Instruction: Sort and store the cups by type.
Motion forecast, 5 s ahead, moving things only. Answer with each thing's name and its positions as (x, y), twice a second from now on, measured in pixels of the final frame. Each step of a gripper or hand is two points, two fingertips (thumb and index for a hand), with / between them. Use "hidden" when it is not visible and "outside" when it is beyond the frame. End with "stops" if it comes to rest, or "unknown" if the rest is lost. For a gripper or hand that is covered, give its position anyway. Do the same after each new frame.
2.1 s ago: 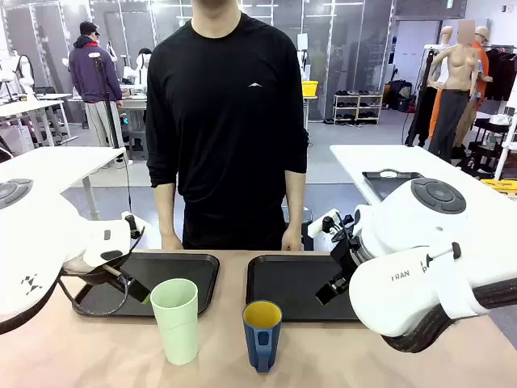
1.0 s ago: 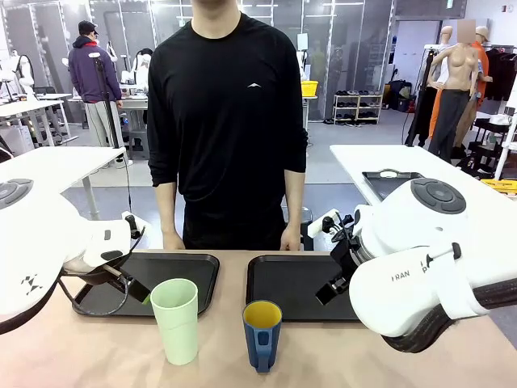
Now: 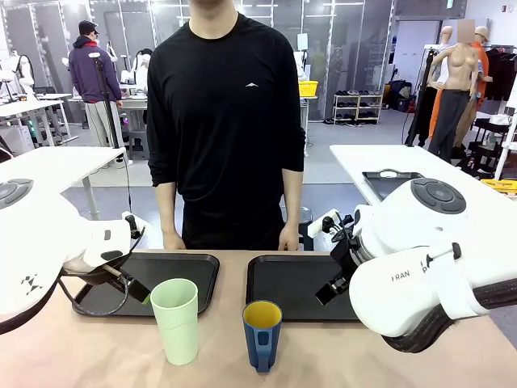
hand on the left: (184, 251)/(177, 260) (185, 251)/(178, 260) (187, 251)/(179, 259) (188, 251)/(180, 259) (187, 251)/(179, 259) (187, 251)/(179, 259) (187, 251)/(179, 259) (183, 196)/(171, 196) (185, 160)/(164, 164) (199, 228)/(174, 259) (201, 227)/(178, 257)
hand on the right: (279, 250)/(287, 258) (279, 250)/(286, 257) (278, 250)/(286, 257) (278, 250)/(286, 257) (278, 249)/(285, 257) (279, 249)/(286, 257) (280, 250)/(287, 257) (281, 249)/(288, 256) (279, 244)/(284, 251) (276, 239)/(280, 245) (279, 242)/(284, 248)
robot's left gripper: (146, 299)/(121, 282) (143, 288)/(115, 271) (140, 246)/(104, 232) (151, 241)/(115, 226) (135, 235)/(98, 223) (93, 253)/(55, 249) (90, 264)/(53, 262) (92, 259)/(55, 256) stops
robot's right gripper: (349, 279)/(322, 299) (354, 271)/(326, 291) (354, 225)/(317, 246) (353, 217)/(313, 238) (375, 213)/(335, 231) (427, 234)/(387, 242) (422, 258)/(384, 262) stops

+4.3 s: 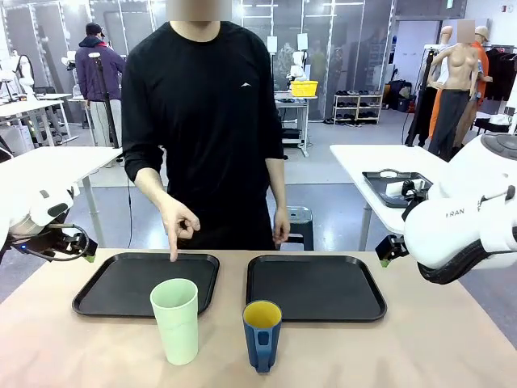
hand on the left: (198, 228)/(173, 260) (200, 227)/(177, 258) (202, 226)/(180, 256) (205, 227)/(182, 256) (207, 230)/(182, 259) (207, 231)/(181, 260) (209, 230)/(182, 259) stops
hand on the right: (275, 238)/(278, 243) (278, 241)/(282, 247) (281, 244)/(287, 250) (287, 248)/(293, 254) (294, 251)/(300, 259) stops
robot's left gripper: (92, 259)/(55, 256) (92, 259)/(55, 256) (92, 259)/(55, 256) (92, 259)/(55, 256) (91, 259)/(55, 254) (69, 260)/(41, 241) (31, 258)/(29, 222) (30, 280)/(44, 243) (30, 280)/(44, 243) (47, 317)/(65, 282) (70, 343)/(93, 309)

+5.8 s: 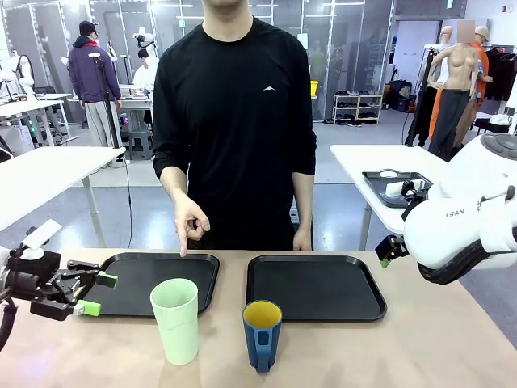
robot's left gripper: (100, 310)/(116, 283) (100, 310)/(117, 284) (100, 311)/(117, 284) (112, 329)/(132, 302) (131, 343)/(153, 312) (145, 340)/(165, 310) (154, 334)/(171, 305) (165, 333)/(181, 305) (171, 338)/(187, 310) (181, 345)/(198, 317) (182, 345)/(200, 317)

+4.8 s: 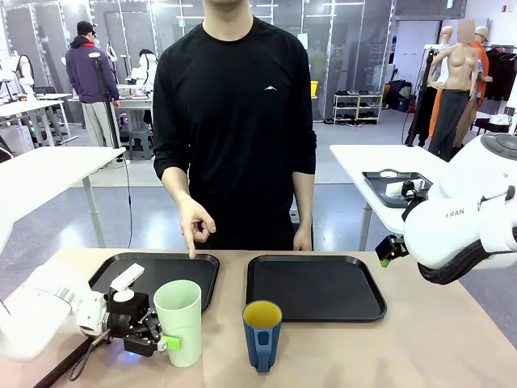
light green cup: (181, 323) (182, 323) (163, 310) (139, 294) (125, 285) (123, 285) (123, 285) (123, 285) (123, 285) (123, 285) (170, 271)
hand on the left: (214, 231)/(192, 258) (214, 231)/(192, 258) (205, 238)/(188, 259) (195, 246)/(183, 260) (189, 251)/(181, 260) (190, 251)/(182, 260) (189, 251)/(181, 260) (188, 251)/(180, 260) (182, 250)/(175, 259) (175, 247)/(169, 258) (178, 247)/(171, 257)
hand on the right: (294, 251)/(300, 259) (294, 251)/(300, 259) (291, 252)/(296, 260) (287, 252)/(292, 261) (283, 252)/(289, 260) (279, 250)/(286, 259) (257, 179)/(271, 190) (258, 206)/(275, 232) (253, 209)/(270, 238) (247, 205)/(264, 234) (252, 209)/(268, 238)
robot's left gripper: (182, 345)/(200, 318) (187, 342)/(202, 320) (185, 342)/(201, 318) (151, 317)/(169, 293) (128, 303)/(146, 277) (128, 304)/(146, 278) (128, 304)/(146, 278) (128, 304)/(146, 278) (128, 304)/(146, 278) (128, 303)/(147, 278) (160, 291)/(173, 267)

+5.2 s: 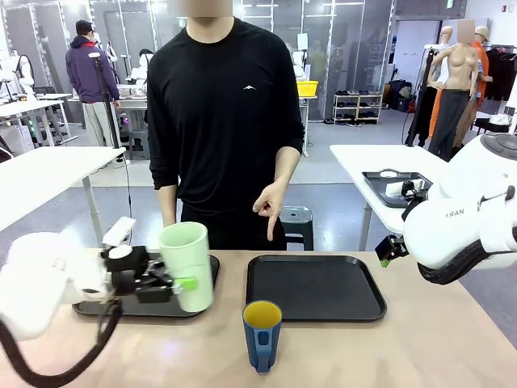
light green cup: (188, 266) (218, 264) (223, 264) (237, 257) (255, 249) (271, 242) (281, 246) (281, 251) (281, 259) (283, 262) (285, 265)
hand on the left: (179, 247)/(171, 257) (186, 249)/(178, 259) (187, 250)/(179, 259) stops
robot's left gripper: (192, 284)/(202, 261) (235, 279)/(237, 257) (235, 280)/(238, 259) (245, 268)/(245, 248) (276, 258)/(271, 240) (287, 252)/(281, 236) (297, 257)/(290, 241) (296, 263)/(288, 246) (296, 272)/(289, 255) (297, 274)/(291, 257) (298, 278)/(290, 258)

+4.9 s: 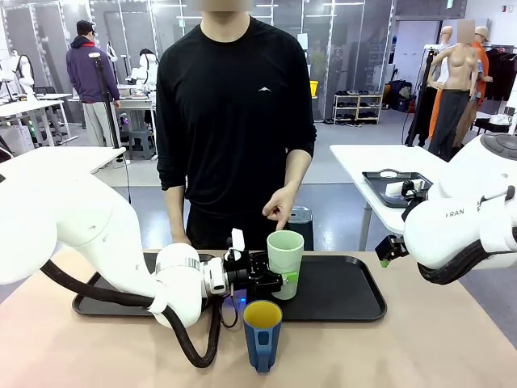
hand on the right: (264, 213)/(275, 240) (264, 213)/(276, 240) (265, 214)/(277, 240) (271, 222)/(283, 242) (292, 243)/(298, 252) stops
robot's left gripper: (298, 277)/(291, 258) (298, 279)/(291, 259) (294, 279)/(287, 259) (289, 281)/(281, 261) (278, 284)/(270, 264) (273, 274)/(266, 253) (262, 270)/(255, 249) (225, 262)/(218, 240) (187, 263)/(182, 242) (192, 265)/(187, 243) (191, 264)/(186, 243)

